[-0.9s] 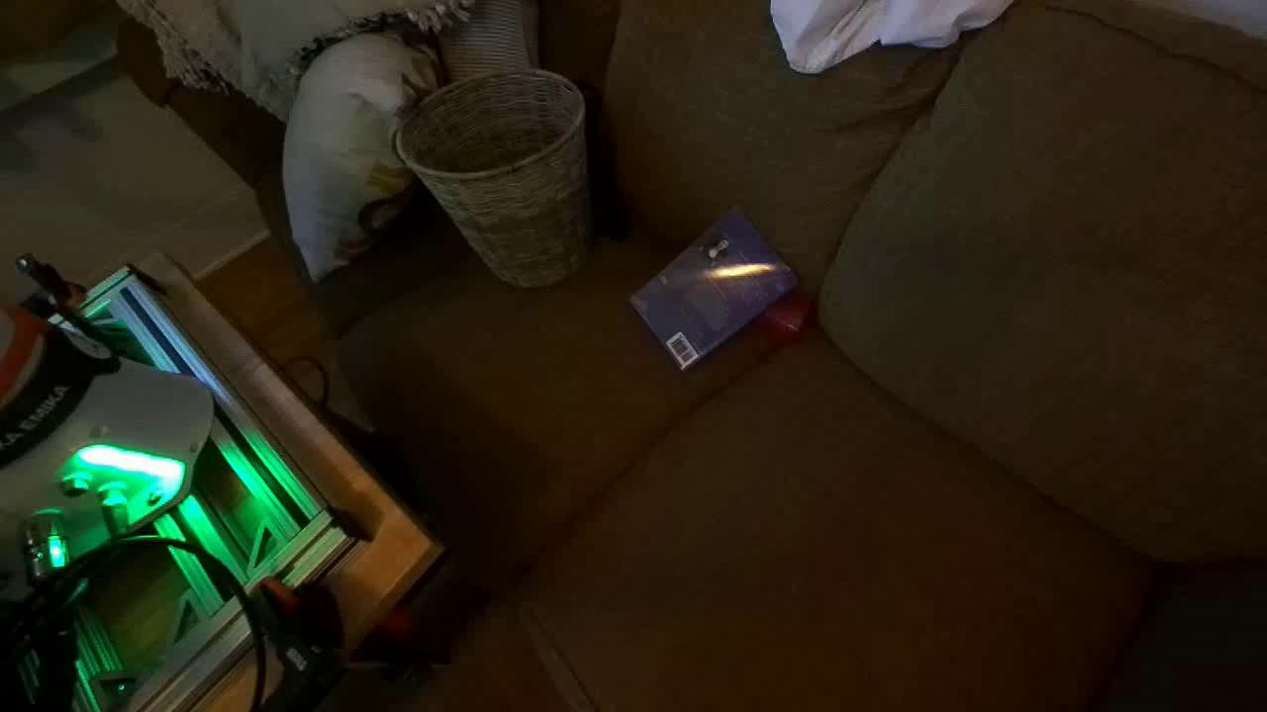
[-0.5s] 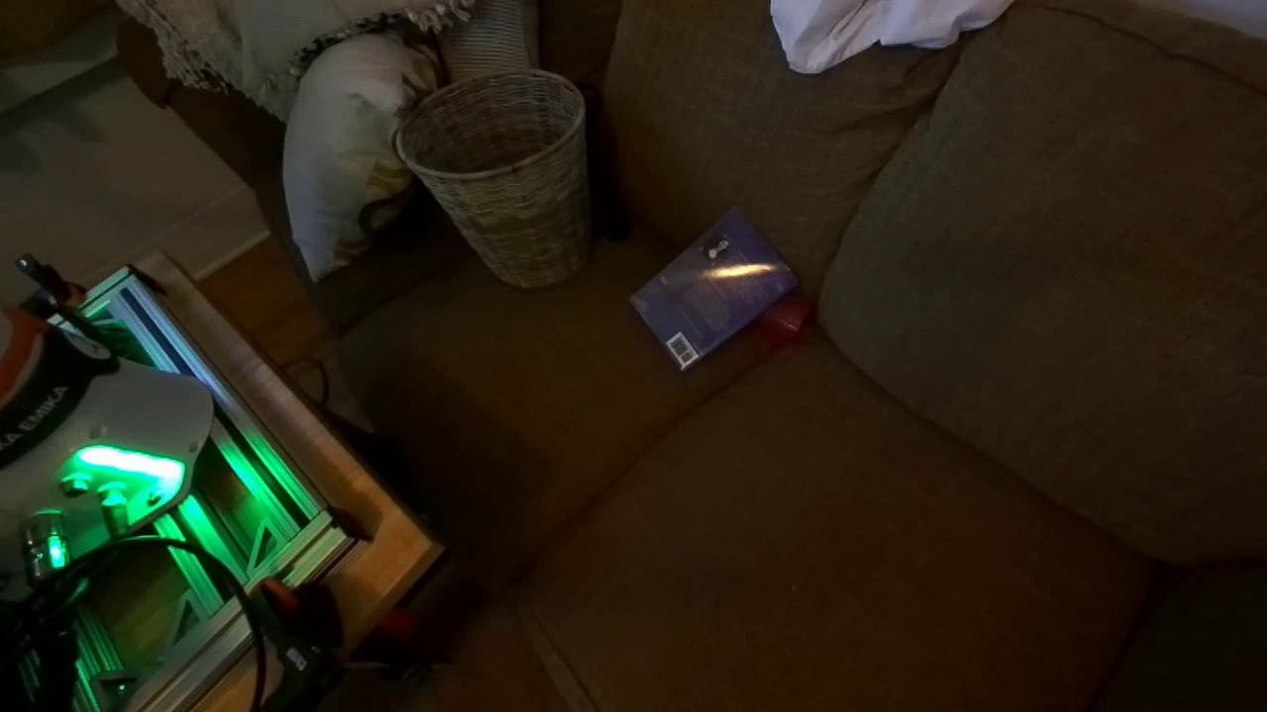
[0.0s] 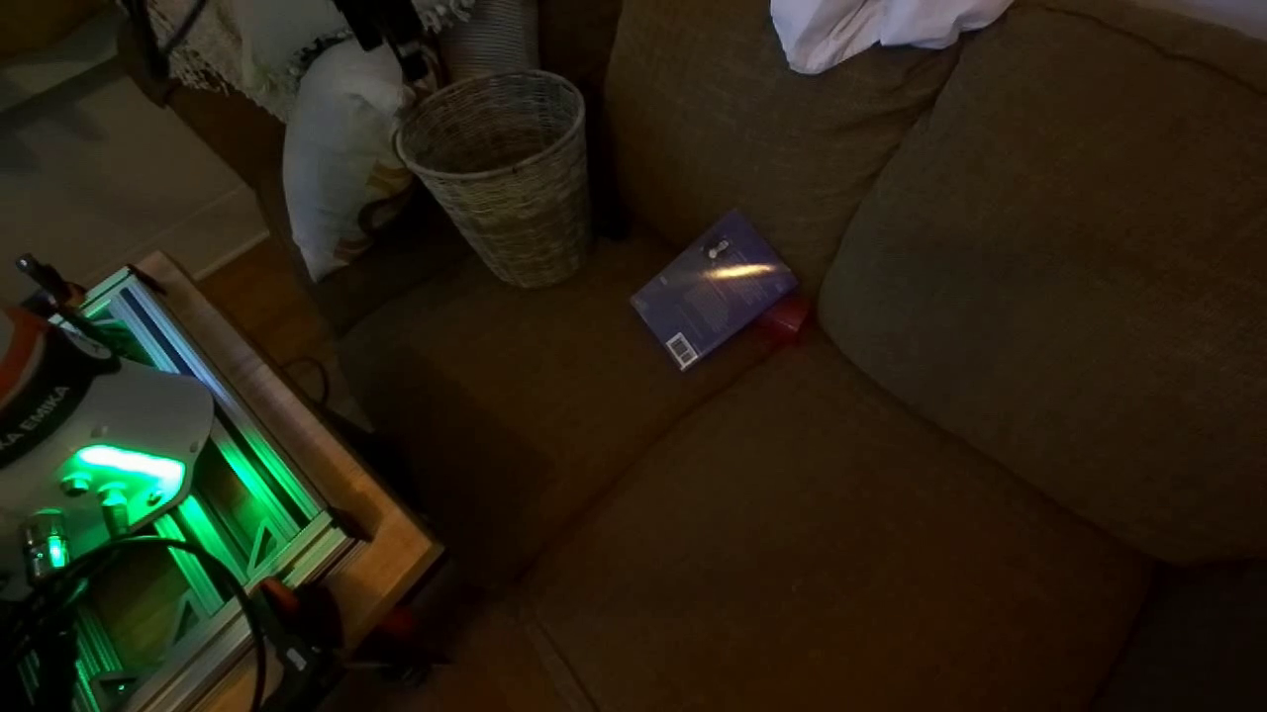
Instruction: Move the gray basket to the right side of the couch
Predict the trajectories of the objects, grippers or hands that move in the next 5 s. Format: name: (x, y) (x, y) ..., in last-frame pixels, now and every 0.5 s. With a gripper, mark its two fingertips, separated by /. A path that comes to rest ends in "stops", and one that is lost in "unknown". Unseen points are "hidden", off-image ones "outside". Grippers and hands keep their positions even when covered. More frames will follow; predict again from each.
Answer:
gray wicker basket: (503, 174) (503, 174) (503, 175) (501, 179) (491, 180) (470, 167) (437, 217) (452, 290) (543, 364) (627, 434) (619, 447)
gripper: (422, 80)/(380, 52) (503, 181)/(467, 149) (560, 166)/(525, 138) (561, 188)/(541, 171) (527, 178)/(523, 175) (485, 127)/(480, 125) (411, 196)/(409, 191) (413, 249)/(413, 242) (452, 363)/(455, 354) (567, 489)/(570, 478) (668, 462)/(665, 451)

